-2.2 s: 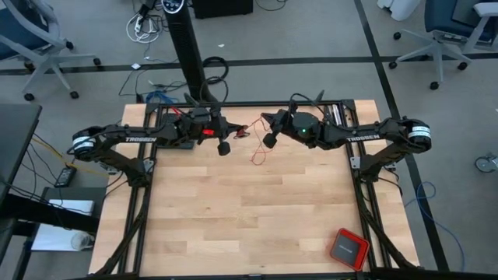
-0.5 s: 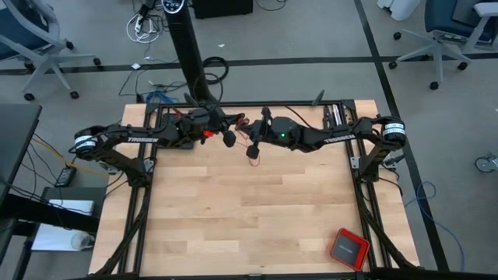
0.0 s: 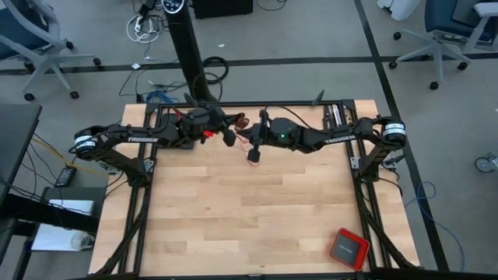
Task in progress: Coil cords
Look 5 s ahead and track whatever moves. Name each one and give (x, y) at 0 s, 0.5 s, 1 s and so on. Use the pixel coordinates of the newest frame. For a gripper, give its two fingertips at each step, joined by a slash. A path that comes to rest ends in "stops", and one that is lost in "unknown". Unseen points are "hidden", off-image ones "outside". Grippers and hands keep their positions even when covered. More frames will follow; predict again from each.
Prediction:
spool of red wire: (242, 123) (245, 126) (247, 131) (247, 130) (247, 128) (247, 127) (244, 122) (242, 107) (244, 102) (247, 104) (249, 107)
robot's left gripper: (237, 116)/(237, 116) (241, 118)/(241, 118) (245, 125)/(245, 125) (247, 116)/(247, 116) (248, 118)/(248, 118) (243, 120)/(243, 120) (239, 114)/(239, 114) (236, 96)/(236, 96) (239, 98)/(239, 98) (243, 99)/(243, 99) (244, 100)/(244, 100)
robot's right gripper: (237, 134)/(237, 134) (234, 135)/(234, 135) (236, 130)/(236, 130) (238, 140)/(238, 140) (243, 141)/(244, 139) (253, 139)/(254, 136) (253, 141)/(253, 138) (253, 126)/(253, 123) (253, 126)/(254, 121) (251, 129)/(251, 124) (249, 127)/(250, 123)

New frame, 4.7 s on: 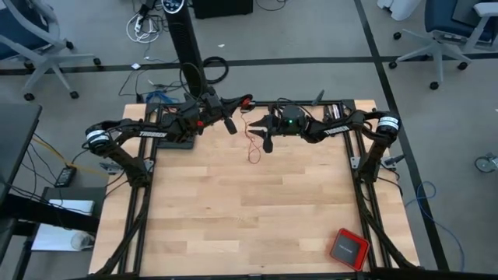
spool of red wire: (247, 105) (250, 107) (250, 108) (250, 113) (246, 114) (241, 115) (240, 116) (241, 109) (238, 101) (237, 109) (238, 120)
thin red cord: (252, 142) (251, 142) (253, 142) (257, 139) (262, 129) (268, 118) (268, 120) (262, 130) (252, 133) (249, 137) (251, 139)
robot's left gripper: (243, 99)/(243, 99) (245, 101)/(245, 101) (244, 101)/(244, 101) (246, 106)/(246, 106) (241, 108)/(241, 108) (237, 107)/(237, 107) (237, 109)/(237, 109) (237, 102)/(237, 102) (233, 95)/(233, 95) (233, 102)/(233, 102) (236, 116)/(236, 116)
robot's right gripper: (249, 130)/(249, 125) (249, 128)/(250, 124) (250, 124)/(250, 123) (263, 114)/(263, 114) (282, 101)/(282, 101) (288, 96)/(288, 96) (282, 98)/(282, 98) (271, 99)/(271, 99) (253, 110)/(253, 110) (243, 124)/(243, 124) (249, 111)/(249, 111)

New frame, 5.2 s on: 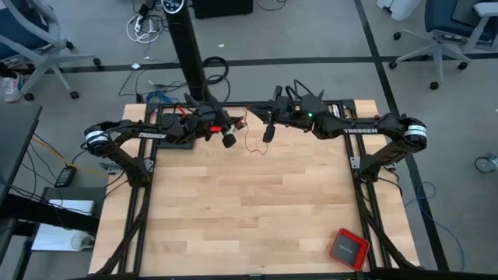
spool of red wire: (239, 124) (242, 109) (244, 100) (249, 107) (250, 111) (250, 113) (250, 116) (250, 120) (249, 126) (249, 130) (249, 131)
thin red cord: (252, 139) (247, 138) (239, 137) (246, 143) (247, 145) (248, 147) (248, 148) (248, 147) (250, 148) (252, 151) (249, 156)
robot's left gripper: (238, 119)/(238, 119) (236, 101)/(237, 102) (237, 93)/(237, 93) (243, 100)/(243, 100) (245, 104)/(245, 105) (245, 108)/(245, 108) (244, 107)/(244, 107) (246, 114)/(246, 114) (247, 118)/(247, 119) (247, 123)/(247, 123) (247, 124)/(247, 125)
robot's right gripper: (247, 107)/(247, 107) (238, 129)/(238, 129) (233, 153)/(233, 153) (253, 168)/(252, 165) (255, 147)/(256, 142) (254, 133)/(255, 130) (249, 137)/(249, 136) (252, 130)/(252, 130) (253, 129)/(253, 128) (252, 127)/(253, 125) (255, 132)/(255, 130)

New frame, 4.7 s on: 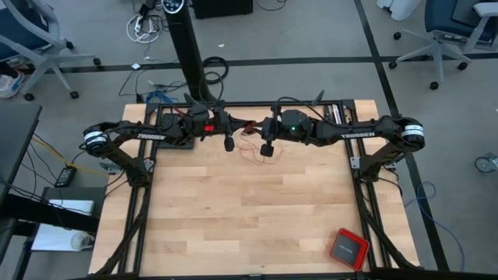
spool of red wire: (249, 130) (249, 132) (251, 127) (252, 121) (252, 120) (252, 120) (253, 120) (254, 120) (254, 121) (251, 121) (247, 121)
thin red cord: (254, 152) (246, 159) (244, 157) (240, 155) (239, 154) (239, 153) (239, 154) (239, 154) (239, 155) (244, 152) (250, 146)
robot's left gripper: (248, 123)/(248, 123) (247, 126)/(247, 126) (249, 121)/(249, 121) (248, 113)/(248, 113) (248, 112)/(248, 112) (248, 112)/(248, 112) (249, 113)/(249, 113) (249, 113)/(249, 113) (249, 113)/(249, 114) (248, 116)/(248, 116) (243, 115)/(243, 115)
robot's right gripper: (250, 128)/(250, 126) (258, 139)/(258, 137) (255, 143)/(255, 141) (242, 146)/(243, 143) (238, 145)/(238, 141) (238, 145)/(238, 142) (238, 141)/(238, 138) (238, 143)/(238, 140) (237, 141)/(238, 140) (244, 135)/(244, 135) (264, 117)/(264, 117)

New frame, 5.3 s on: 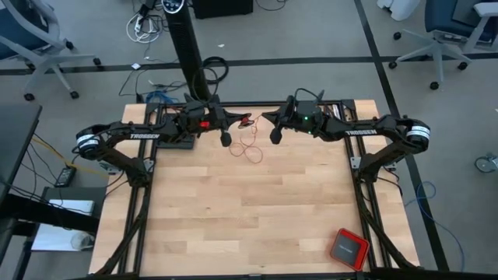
thin red cord: (249, 146) (251, 145) (247, 138) (250, 138) (251, 140) (251, 141) (251, 141) (251, 141) (252, 140) (252, 140) (257, 134)
robot's right gripper: (263, 114)/(263, 114) (256, 112)/(256, 112) (243, 126)/(244, 123) (254, 129)/(255, 126) (256, 124)/(258, 119) (253, 123)/(256, 118) (252, 122)/(254, 117) (253, 122)/(255, 117) (253, 121)/(254, 118) (253, 119)/(253, 119) (267, 110)/(267, 110)

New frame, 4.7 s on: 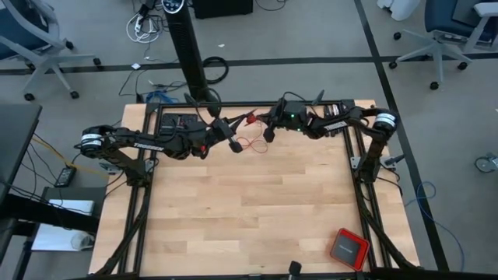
thin red cord: (252, 140) (260, 131) (264, 129) (264, 128) (256, 137) (247, 145) (246, 148) (248, 150) (250, 149) stops
robot's right gripper: (256, 117)/(256, 117) (272, 105)/(272, 105) (276, 102)/(276, 102) (270, 105)/(270, 105) (259, 112)/(259, 112) (246, 119)/(246, 119) (241, 127)/(241, 127) (249, 128)/(250, 128) (263, 129)/(264, 125) (266, 134)/(267, 130) (269, 137)/(270, 134)

